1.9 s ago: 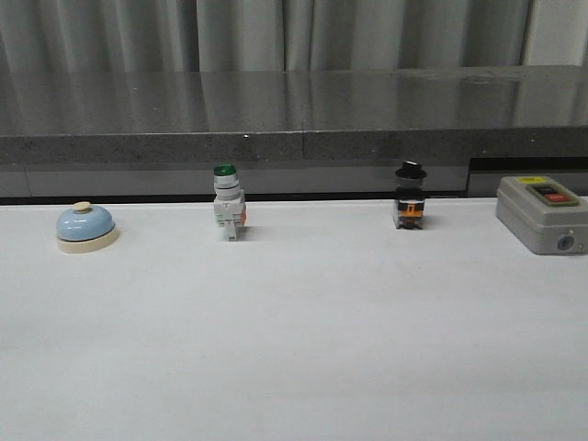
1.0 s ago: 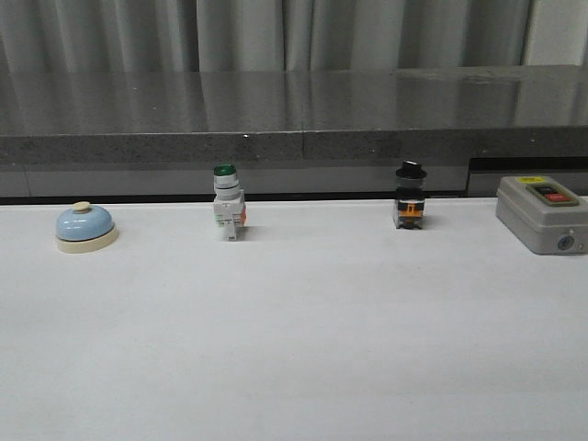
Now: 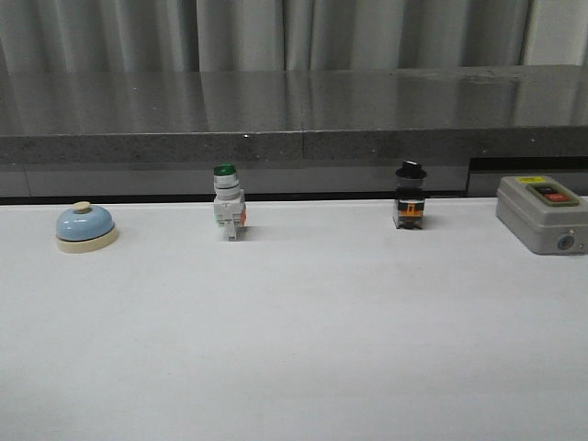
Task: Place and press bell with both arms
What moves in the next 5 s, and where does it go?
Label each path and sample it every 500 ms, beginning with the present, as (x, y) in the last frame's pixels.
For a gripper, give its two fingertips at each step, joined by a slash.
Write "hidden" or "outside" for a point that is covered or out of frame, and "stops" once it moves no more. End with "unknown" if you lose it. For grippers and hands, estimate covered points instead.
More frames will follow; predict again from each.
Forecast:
blue bell with cream base: (86, 228) (86, 228) (86, 228) (86, 228) (86, 228) (86, 228) (83, 226) (60, 142) (155, 151) (282, 189) (289, 255)
robot's left gripper: outside outside outside (13, 138)/(77, 149) (57, 195)/(113, 206) (67, 218)/(120, 229) (78, 219)/(112, 226) (46, 138)/(85, 145) (140, 94)/(177, 104) (270, 176)/(306, 191) (284, 246)/(319, 263)

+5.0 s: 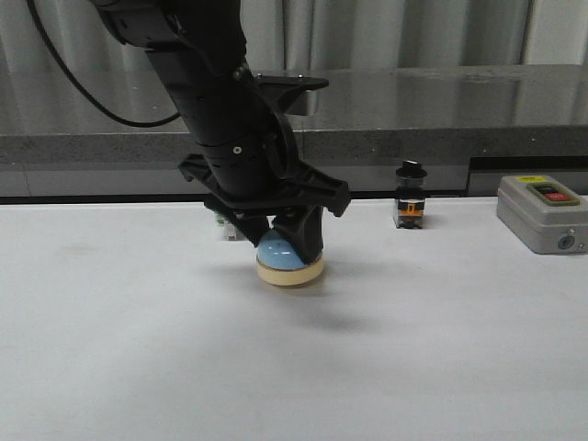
blue bell with cream base: (289, 255) (293, 262) (293, 269) stops
robot's left gripper: (284, 246)/(319, 263) (288, 254)/(323, 271) (285, 264)/(324, 285) (278, 266)/(328, 295) (203, 102)/(256, 113) outside/(56, 24) outside outside outside outside outside

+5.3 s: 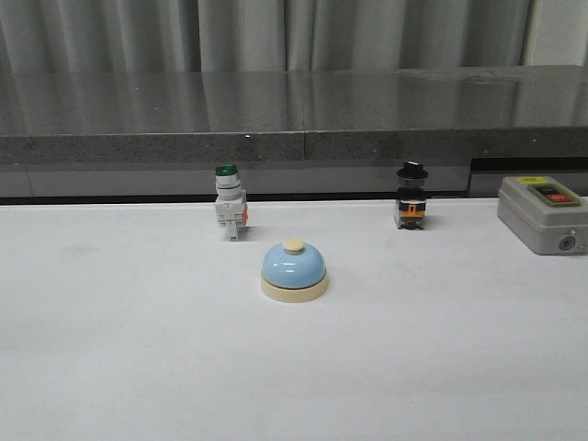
robot's right gripper: outside outside outside outside outside outside outside (544, 187)/(544, 187) (384, 196)/(384, 196) (350, 231)/(351, 231) (349, 262)/(349, 262)

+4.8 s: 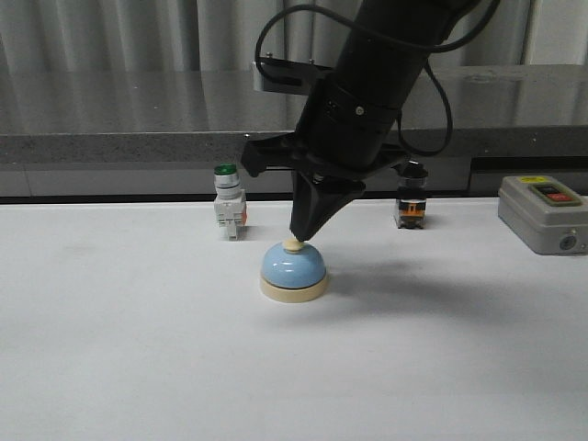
robot's right gripper: (349, 250)/(349, 250) (346, 268)/(346, 268) (354, 183)/(354, 183) (484, 90)/(484, 90) outside outside stops

